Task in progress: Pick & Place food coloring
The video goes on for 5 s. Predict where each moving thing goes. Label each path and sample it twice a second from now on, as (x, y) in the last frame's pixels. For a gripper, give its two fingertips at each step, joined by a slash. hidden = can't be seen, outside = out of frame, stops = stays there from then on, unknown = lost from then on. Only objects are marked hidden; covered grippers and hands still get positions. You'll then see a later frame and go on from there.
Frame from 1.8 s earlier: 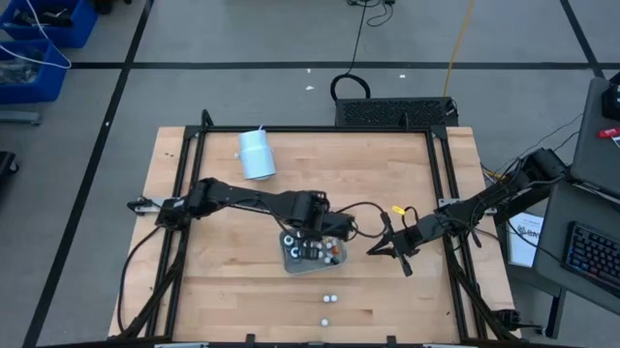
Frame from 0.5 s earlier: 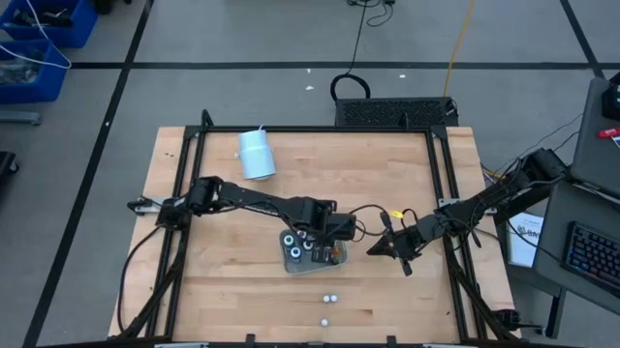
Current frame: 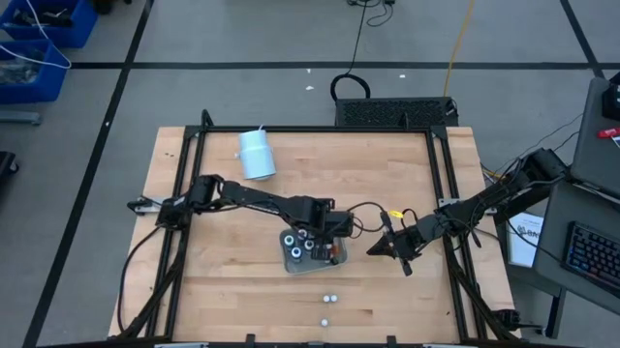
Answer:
robot's left gripper: (330, 232)/(330, 235) (331, 230)/(330, 238) (341, 240)/(339, 256) (282, 281)/(282, 282) (277, 258)/(277, 259) (277, 250)/(277, 250) (268, 252)/(268, 254) stops
robot's right gripper: (366, 253)/(366, 253) (366, 253)/(366, 253) (366, 254)/(366, 254) (370, 262)/(370, 262) (357, 276)/(357, 276) (347, 312)/(346, 309) (351, 315)/(348, 301) (340, 307)/(338, 295) (334, 305)/(333, 293) (334, 302)/(333, 290) (332, 303)/(331, 297)

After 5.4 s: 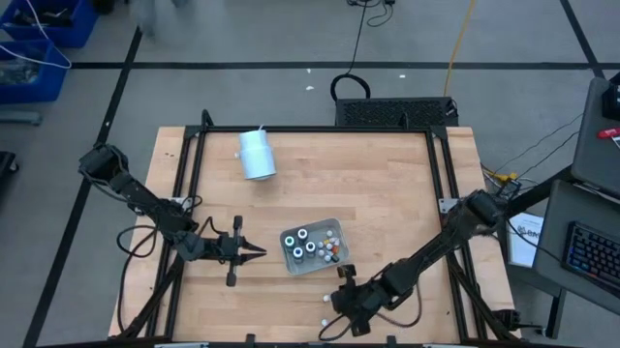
small white-capped food coloring bottle: hidden (329, 247) (328, 246) (325, 243) (323, 238) (316, 235) stops
robot's left gripper: (268, 252)/(268, 254) (268, 252)/(268, 254) (268, 252)/(268, 254) (269, 246)/(269, 248) (270, 243)/(270, 246) (270, 243)/(270, 246) (271, 243)/(270, 245) (270, 241)/(270, 243) (268, 259)/(267, 261) (277, 257)/(277, 260) (320, 290)/(319, 292)
robot's right gripper: (335, 306)/(335, 303) (337, 241)/(337, 238) (333, 234)/(333, 231) (334, 236)/(333, 233) (324, 235)/(324, 232) (317, 233)/(316, 231) (318, 233)/(317, 226) (336, 246)/(334, 237) (354, 308)/(350, 301) (379, 264)/(379, 264) (381, 245)/(381, 245)

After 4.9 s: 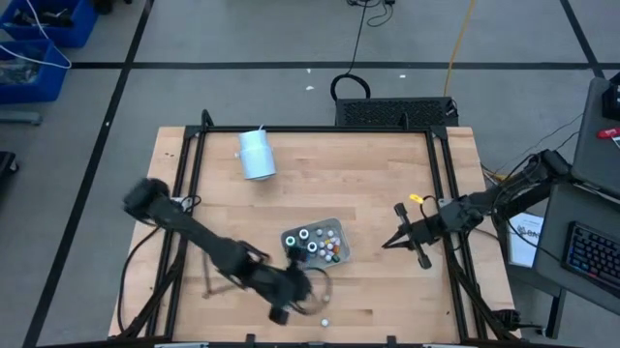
small white-capped food coloring bottle: (326, 299) hidden hidden hidden hidden hidden hidden hidden hidden hidden (324, 228)
robot's left gripper: (313, 286)/(313, 289) (331, 305)/(328, 313) (332, 289)/(326, 306) (329, 290)/(324, 307) (329, 290)/(326, 300) (331, 297)/(330, 301) (337, 241)/(337, 245) (329, 226)/(329, 229) (325, 224)/(325, 227) (327, 220)/(327, 226) (328, 216)/(328, 228)

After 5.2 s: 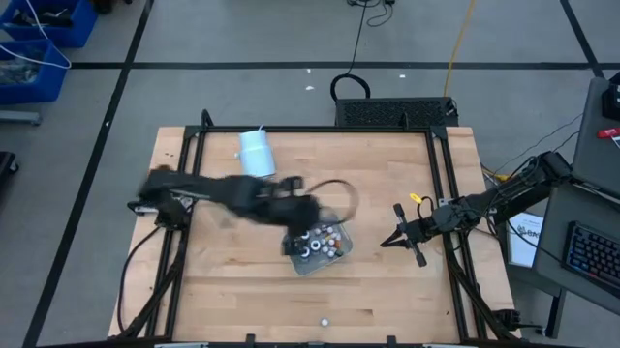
small white-capped food coloring bottle: (325, 323) (325, 323) (325, 323) (325, 323) (325, 323) (325, 323) (325, 323) (325, 323) (325, 313) (326, 288) (327, 263)
robot's left gripper: (315, 213)/(315, 223) (272, 219)/(272, 219) (262, 206)/(262, 206) (263, 207)/(263, 208) (262, 215)/(262, 217) stops
robot's right gripper: (381, 245)/(381, 245) (378, 240)/(378, 240) (362, 260)/(362, 260) (327, 315)/(324, 309) (327, 330)/(318, 319) (326, 328)/(318, 317) (326, 330)/(319, 320) (324, 329)/(321, 324) (326, 308)/(324, 304) (332, 240)/(332, 237) (335, 243)/(334, 240)

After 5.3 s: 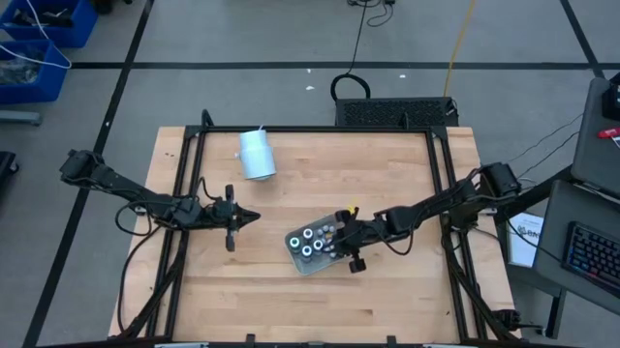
grey plastic tray: (320, 243) (327, 243) (327, 243) (327, 243) (327, 243) (328, 242) (332, 242) stops
small white-capped food coloring bottle: (320, 232) (323, 232) (323, 232) (323, 232) (323, 232) (324, 232) (332, 232) (340, 232) stops
small white-capped food coloring bottle: (325, 228) (327, 226) (327, 226) (327, 226) (327, 226) (329, 226) (338, 228) (347, 229) stops
robot's left gripper: (262, 215)/(262, 217) (262, 215)/(262, 217) (262, 216)/(262, 217) (270, 247)/(270, 247) (292, 275)/(292, 275) (302, 261)/(302, 261) (304, 243)/(305, 243) (307, 233)/(307, 234) (308, 233)/(308, 233) (307, 235)/(308, 236) (295, 238)/(295, 238)
robot's right gripper: (332, 247)/(331, 244) (334, 249)/(333, 242) (337, 238)/(335, 230) (368, 208)/(368, 208) (375, 214)/(375, 214) (370, 213)/(370, 213) (365, 229)/(365, 229) (363, 241)/(363, 241) stops

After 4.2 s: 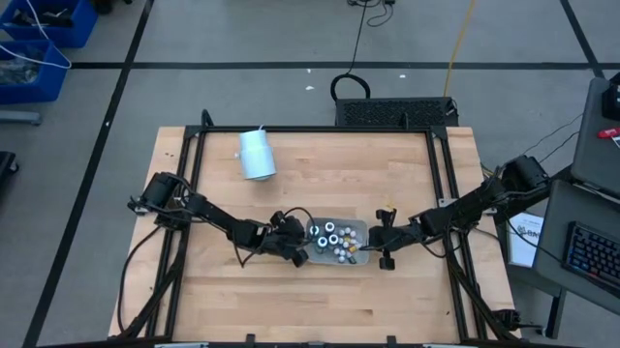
robot's left gripper: (308, 233)/(308, 233) (304, 238)/(304, 238) (291, 233)/(291, 233) (276, 209)/(276, 209) (248, 202)/(248, 202) stops
robot's right gripper: (363, 243)/(363, 243) (362, 242)/(362, 242) (373, 235)/(373, 235) (381, 211)/(381, 211) (389, 204)/(389, 204) (392, 201)/(392, 201) (387, 205)/(387, 205) stops

